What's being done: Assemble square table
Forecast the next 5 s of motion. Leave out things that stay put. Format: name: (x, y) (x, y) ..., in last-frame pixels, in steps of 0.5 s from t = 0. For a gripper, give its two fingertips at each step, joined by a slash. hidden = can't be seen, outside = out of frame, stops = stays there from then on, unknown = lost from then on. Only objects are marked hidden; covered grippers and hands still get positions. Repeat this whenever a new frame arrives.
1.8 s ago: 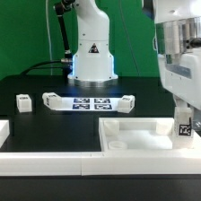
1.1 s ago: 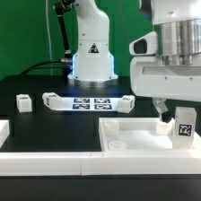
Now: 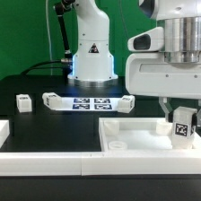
gripper: (176, 122)/(194, 124) (182, 121)/(189, 126) (185, 121)/(185, 127) (185, 120)/(182, 129) (190, 93)/(189, 101) (190, 91)/(189, 99) (177, 84)/(181, 90) (165, 83)/(183, 86) (138, 87)/(164, 88) (126, 91)/(154, 91) (112, 91)/(137, 94)

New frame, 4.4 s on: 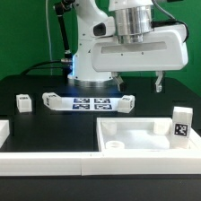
white table leg with tags: (126, 104) (126, 104) (126, 104) (126, 104) (126, 104) (126, 104) (126, 104) (123, 104) (122, 104) (121, 87) (117, 65)
gripper: (126, 91)/(155, 91) (116, 92)/(141, 94) (110, 91)/(135, 94) (110, 95)/(134, 98) (114, 98)/(138, 101) (116, 97)/(138, 101) (116, 101)/(138, 104) (118, 103)/(131, 105) (119, 104)/(129, 105) (115, 86)/(126, 86) (115, 73)/(127, 73)

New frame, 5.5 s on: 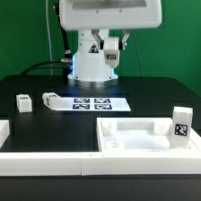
white table leg with tags: (112, 52) (111, 57) (122, 64) (117, 69) (114, 72) (110, 84) (109, 106) (114, 116) (117, 119) (118, 122) (120, 125)
gripper: (105, 49)/(119, 49) (104, 50)/(118, 49) (114, 55)/(130, 55) (106, 58)/(122, 58) (106, 63)/(124, 63) (98, 72)/(116, 73) (101, 98)/(119, 99) (106, 105)/(124, 106) (112, 110)/(130, 111) (111, 113)/(129, 115) (101, 113)/(139, 115)

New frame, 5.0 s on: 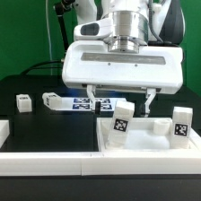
gripper: (101, 113)/(139, 115) (100, 113)/(140, 115) (100, 110)/(140, 112) (95, 112)/(135, 112) (102, 115)/(142, 114) (110, 118)/(134, 118) (113, 117)/(129, 120) (112, 123)/(119, 127) (118, 122)/(121, 127) (107, 118)/(130, 126) (103, 113)/(141, 115)

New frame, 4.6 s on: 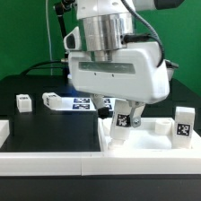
white table leg with tags: (122, 123) (122, 123) (122, 123) (121, 124) (120, 124) (119, 125) stops
gripper: (105, 119)/(131, 125) (106, 113)/(145, 114) (103, 117)/(142, 117) (113, 117)/(130, 118) (112, 117)/(125, 120) (110, 118)/(113, 123) (112, 118)/(113, 123) (110, 116)/(133, 124) (103, 117)/(142, 119) (109, 117)/(135, 119) (111, 117)/(123, 121)

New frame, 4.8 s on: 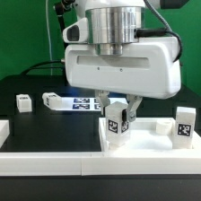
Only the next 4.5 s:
gripper: (111, 117)/(126, 120) (122, 118)/(124, 122) (121, 116)/(128, 124) (109, 117)/(136, 123) (101, 119)/(141, 121) (110, 120)/(127, 122) (112, 119)/(119, 122) (119, 119)/(120, 122) (109, 118)/(134, 125) (100, 119)/(136, 123)

